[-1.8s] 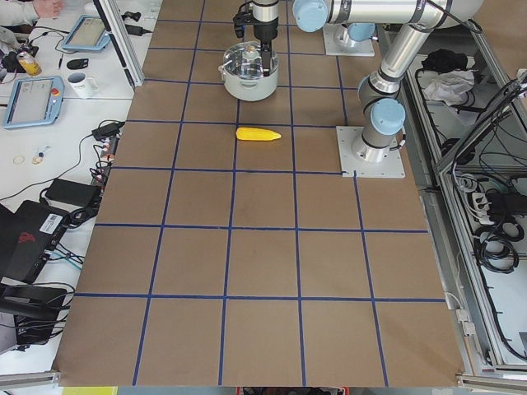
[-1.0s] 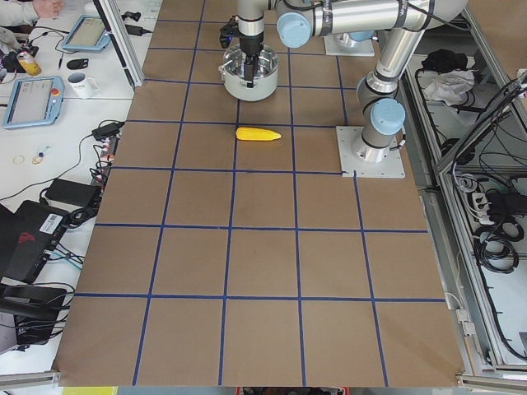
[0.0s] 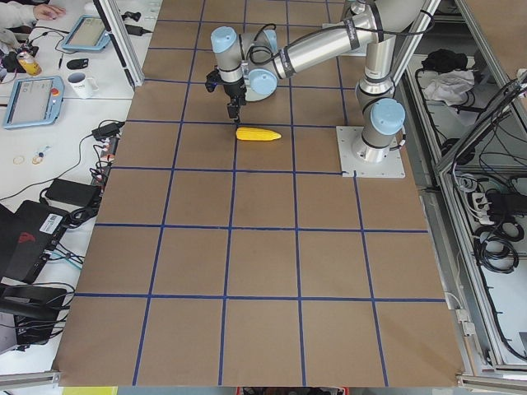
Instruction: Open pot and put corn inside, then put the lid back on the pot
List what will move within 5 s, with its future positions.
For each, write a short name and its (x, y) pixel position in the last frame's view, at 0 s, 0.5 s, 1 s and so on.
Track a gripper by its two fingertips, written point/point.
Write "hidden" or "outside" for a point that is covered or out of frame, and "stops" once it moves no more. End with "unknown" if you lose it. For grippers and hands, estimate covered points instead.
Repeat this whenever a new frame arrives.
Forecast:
yellow corn cob: (258, 134) (258, 134) (258, 134) (258, 134) (258, 134) (258, 134) (253, 129) (248, 124) (243, 115) (241, 88) (241, 72)
robot's left gripper: (238, 122)/(244, 106) (239, 136)/(243, 120) (241, 138)/(242, 121) (242, 138)/(243, 120) (243, 140)/(245, 123) (249, 143)/(250, 125) (251, 138)/(251, 130) (248, 136)/(247, 128) (237, 122)/(235, 116) (231, 92)/(229, 86) (234, 74)/(234, 69)
robot's right gripper: outside outside outside outside outside outside outside outside (246, 5)/outside (253, 44)/(253, 32) (254, 55)/(255, 44)

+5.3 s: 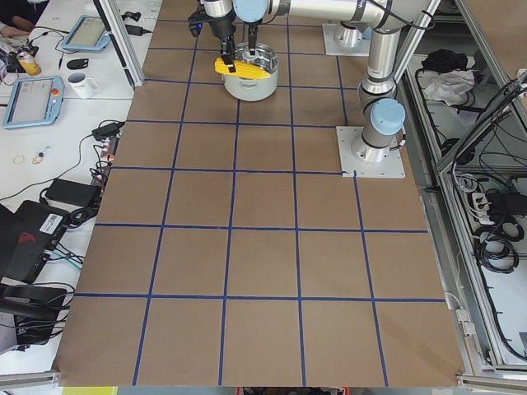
yellow corn cob: (241, 69) (239, 70) (237, 69) (235, 65) (234, 60) (238, 54) (243, 47) (245, 50) (246, 59) (247, 67) (249, 69)
glass pot lid: (250, 59) (250, 59) (250, 56) (249, 46) (249, 36) (249, 23) (249, 10) hidden hidden hidden hidden
robot's left gripper: (233, 73)/(234, 67) (230, 73)/(231, 68) (229, 74)/(230, 69) (228, 73)/(229, 67) (226, 65)/(226, 59) (229, 45)/(230, 39) (236, 44)/(237, 38) (235, 53)/(237, 48) (240, 61)/(242, 55) (234, 61)/(239, 48) (230, 58)/(236, 45)
robot's right gripper: (251, 56)/(253, 46) (247, 58)/(249, 48) (246, 57)/(248, 50) (244, 54)/(246, 47) (243, 35)/(245, 28) (243, 2)/outside outside stops

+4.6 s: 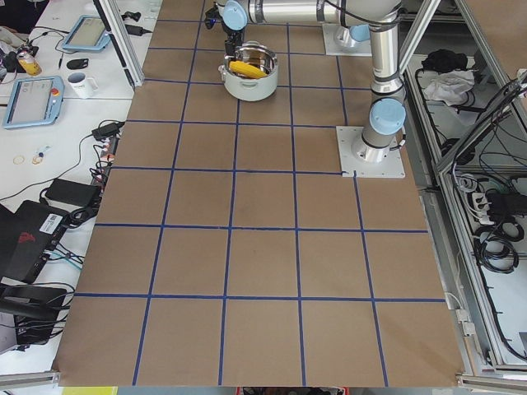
glass pot lid: hidden hidden hidden hidden (254, 45) (255, 52) (255, 56) stops
robot's left gripper: (234, 61)/(239, 48) (227, 62)/(231, 48) (222, 76)/(225, 60) (225, 73)/(227, 57) stops
robot's right gripper: outside outside outside (249, 21)/(251, 15) (247, 43)/(249, 36) (249, 51)/(251, 44) (250, 53)/(252, 47) stops

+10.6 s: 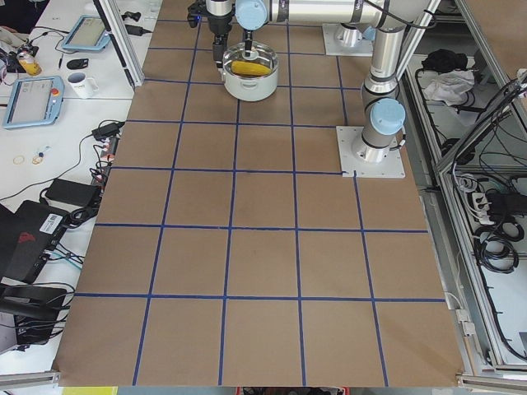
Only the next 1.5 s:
robot's right gripper: (247, 57)/(247, 50) (248, 46)/(249, 34) (250, 2)/outside outside

